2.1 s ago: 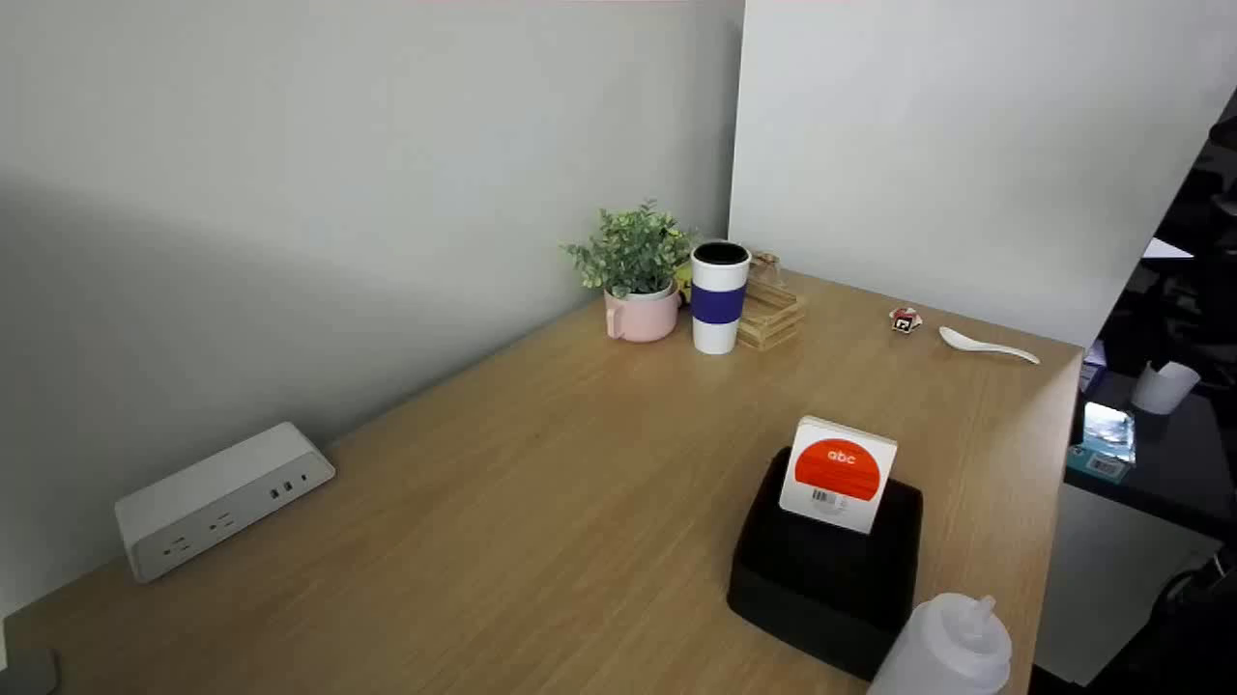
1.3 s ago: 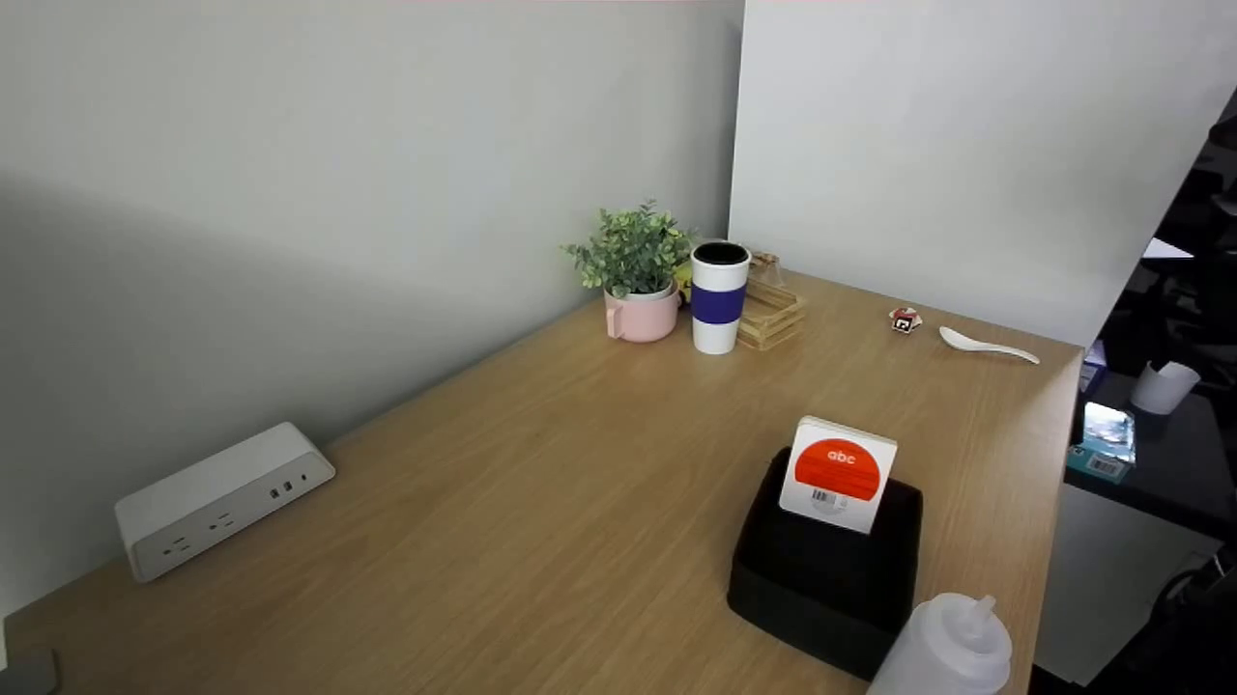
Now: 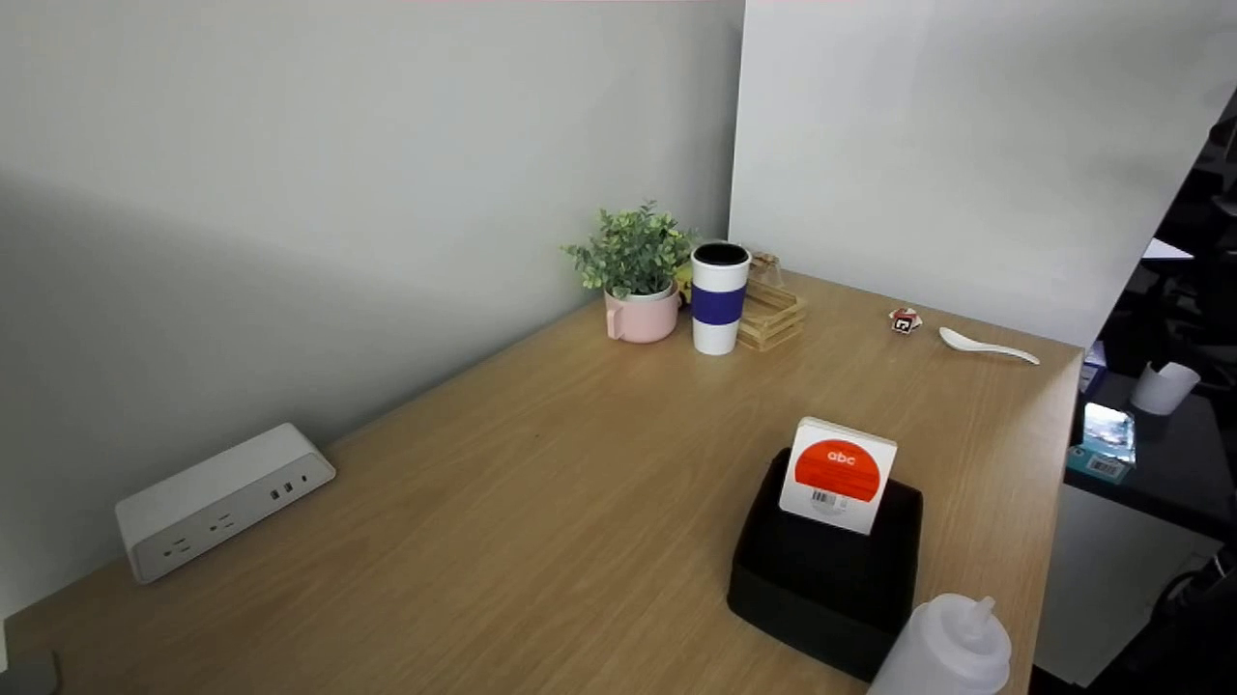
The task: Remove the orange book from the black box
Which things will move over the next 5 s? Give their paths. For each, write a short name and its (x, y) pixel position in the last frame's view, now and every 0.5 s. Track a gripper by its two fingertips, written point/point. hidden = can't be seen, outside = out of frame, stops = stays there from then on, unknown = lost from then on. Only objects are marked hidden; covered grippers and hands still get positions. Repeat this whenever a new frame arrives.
gripper: outside (1224, 140)/outside (1033, 178)/(1043, 192) (983, 235)/(1002, 245) (980, 239)/(999, 249) (896, 304)/(910, 311) (860, 339)/(868, 348) (821, 358)/(816, 365) (818, 401)/(793, 410) (861, 416)/(831, 428) (884, 419)/(851, 433)

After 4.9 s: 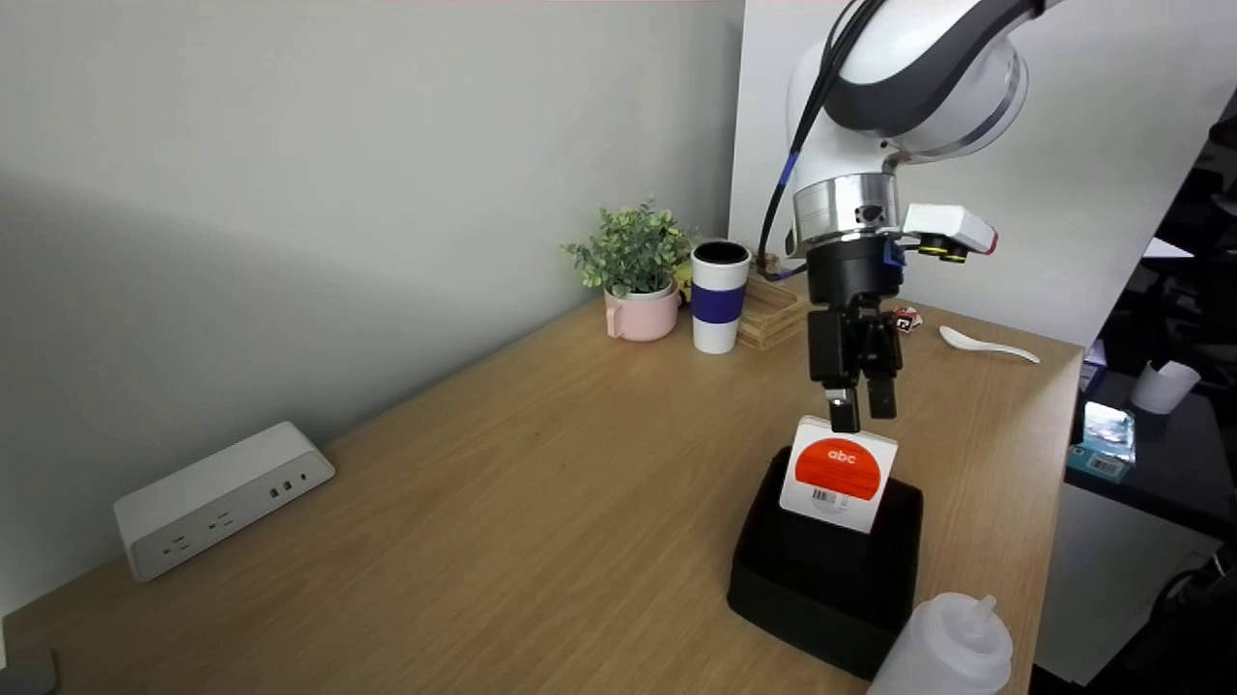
gripper: (882, 421)/(850, 434) (898, 415)/(866, 428) (894, 436)/(864, 450) (888, 438)/(858, 452) (890, 433)/(862, 447) (869, 429)/(844, 449) (853, 427)/(833, 449) (839, 438)/(822, 461) (843, 445)/(824, 468) (844, 450)/(826, 471) (842, 465)/(835, 474)

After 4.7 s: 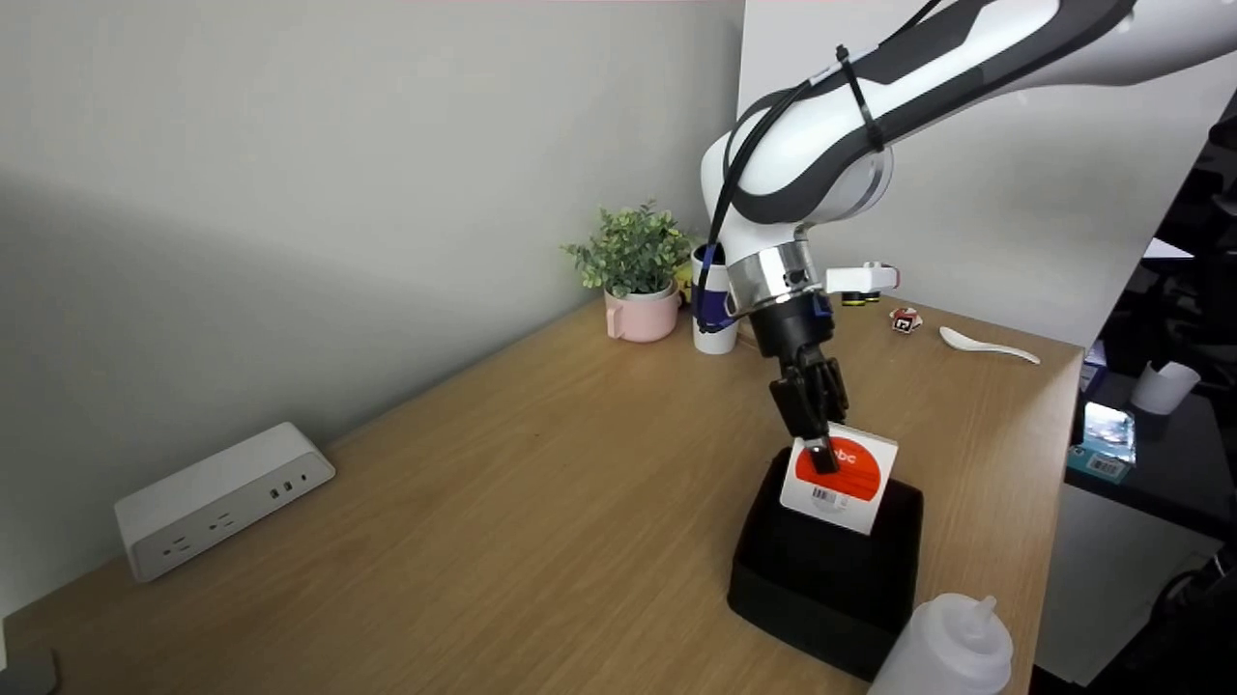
orange and white abc book: (839, 475) (835, 480) (834, 486) (845, 490) (869, 496) (881, 496) (875, 488) (864, 486) stops
gripper: (844, 458)/(830, 474) (840, 469)/(835, 474) (834, 471)/(829, 476) (845, 472)/(838, 478) (874, 476)/(864, 482) (885, 481)/(876, 487) (873, 465)/(871, 473) (857, 451)/(856, 481) (857, 444)/(853, 490) (874, 461)/(861, 506) (891, 462)/(869, 506)

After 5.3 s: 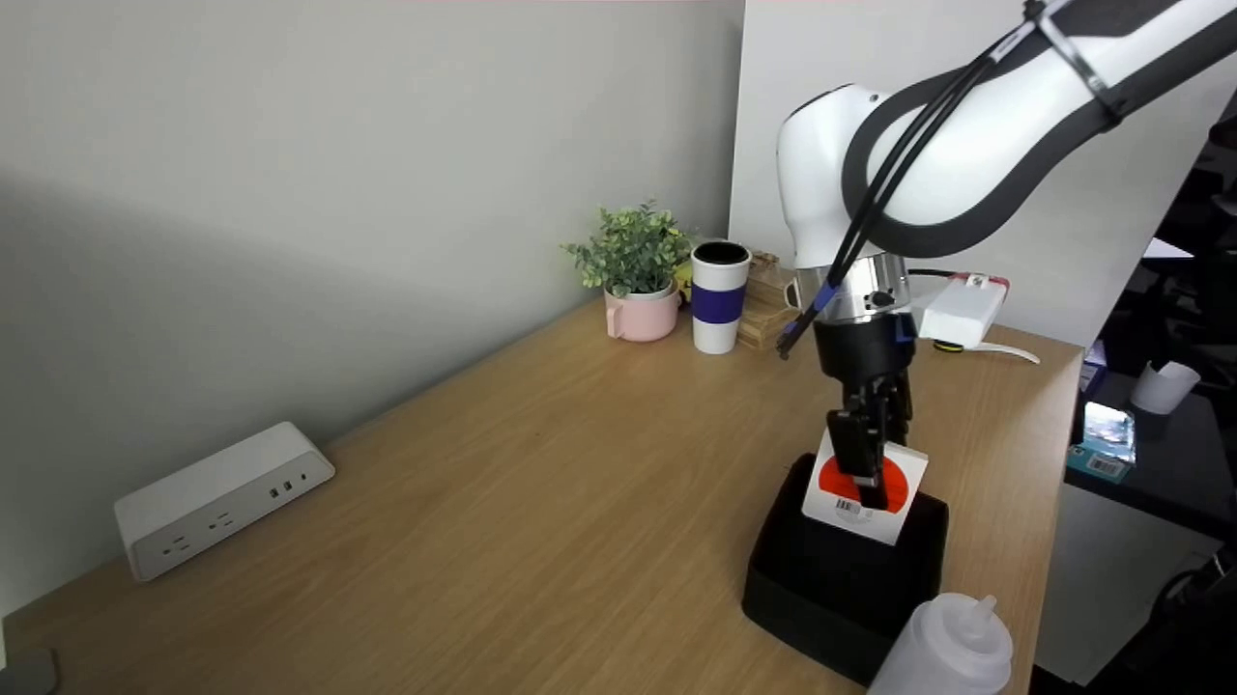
orange and white abc book: (864, 486) (862, 491) (864, 492) (871, 492) (904, 488) (929, 480) (931, 459) (938, 429) (947, 396) (926, 376) (886, 375)
gripper: (896, 471)/(877, 506) (894, 491)/(887, 503) (892, 493)/(888, 501) (896, 495)/(892, 503) (932, 495)/(927, 503) (964, 490)/(959, 499) (955, 468)/(950, 477) (965, 442)/(961, 452) (976, 413)/(969, 422) (963, 385)/(954, 390) (906, 388)/(899, 390)

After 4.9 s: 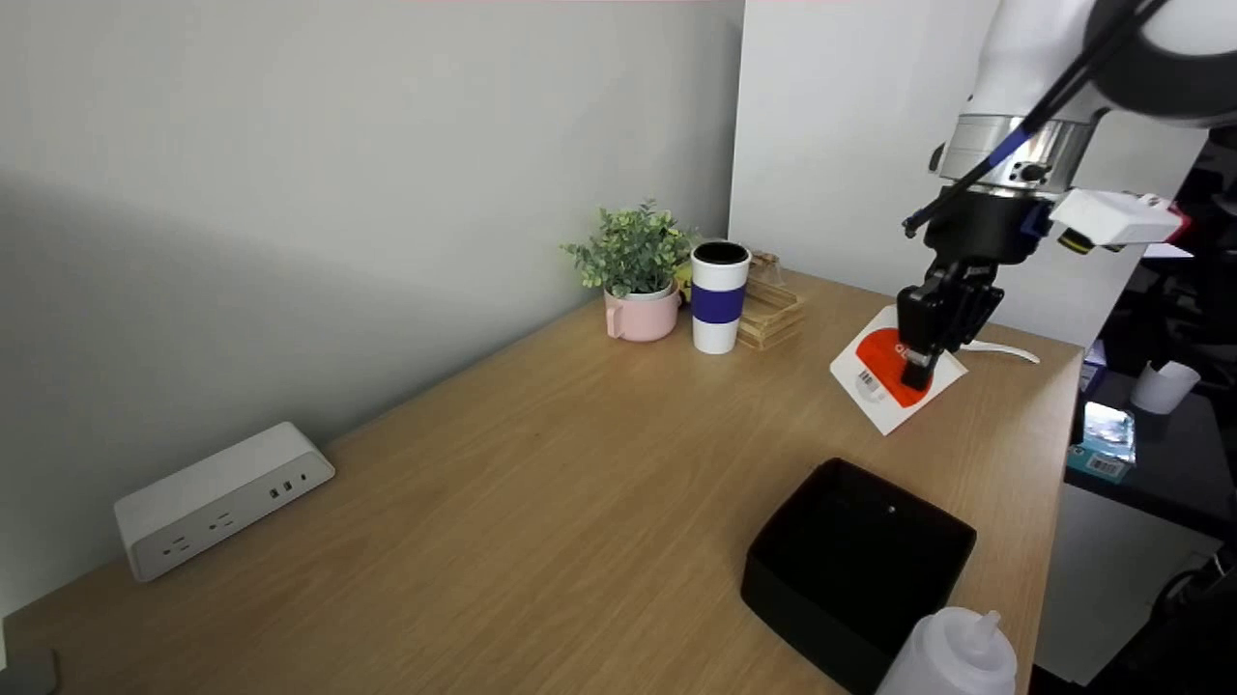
orange and white abc book: (897, 369) (861, 390) (872, 398) (883, 404) (901, 409) (921, 413) (941, 417) (864, 412) (814, 410) (799, 412) (792, 413)
gripper: (924, 384)/(916, 386) (883, 402)/(875, 404) (894, 404)/(885, 405) (914, 406)/(903, 408) (900, 428)/(893, 432) (944, 438)/(943, 444) (967, 408)/(970, 415) (881, 407)/(883, 413) (835, 406)/(836, 412) (823, 410)/(823, 416) (819, 407)/(819, 419)

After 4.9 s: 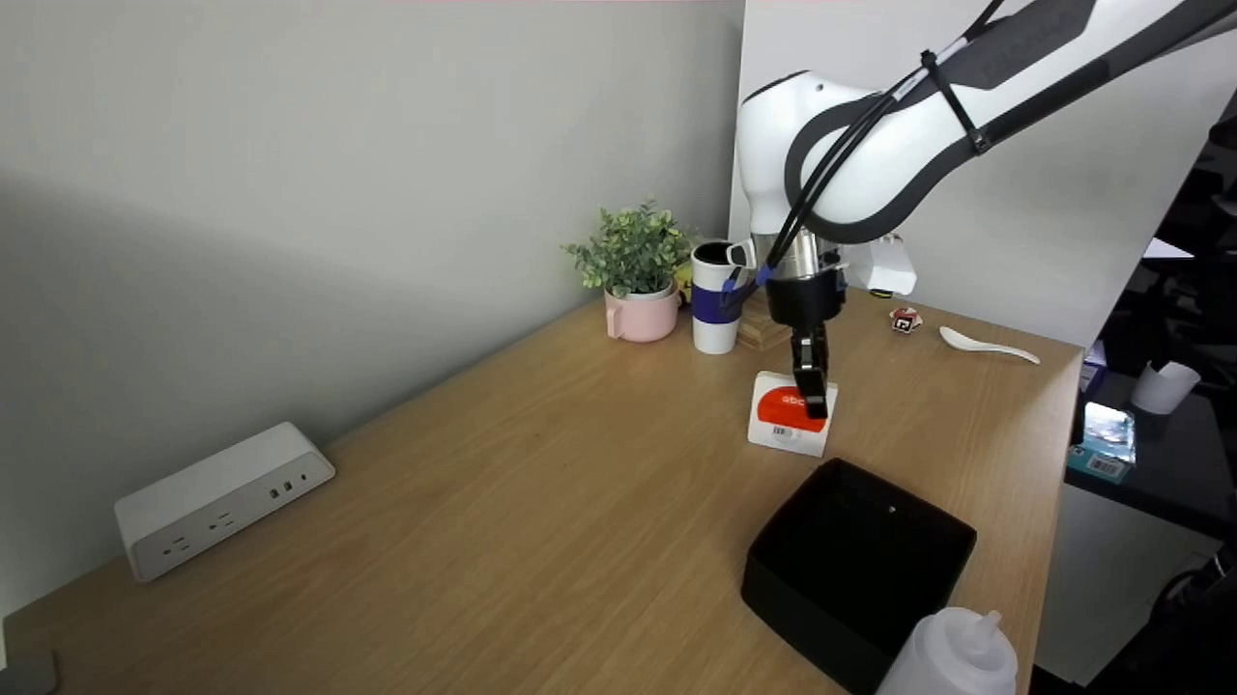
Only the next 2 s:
gripper: (819, 409)/(819, 418) (818, 395)/(817, 424) (819, 382)/(814, 421) (871, 361)/(860, 404) (918, 352)/(908, 398)

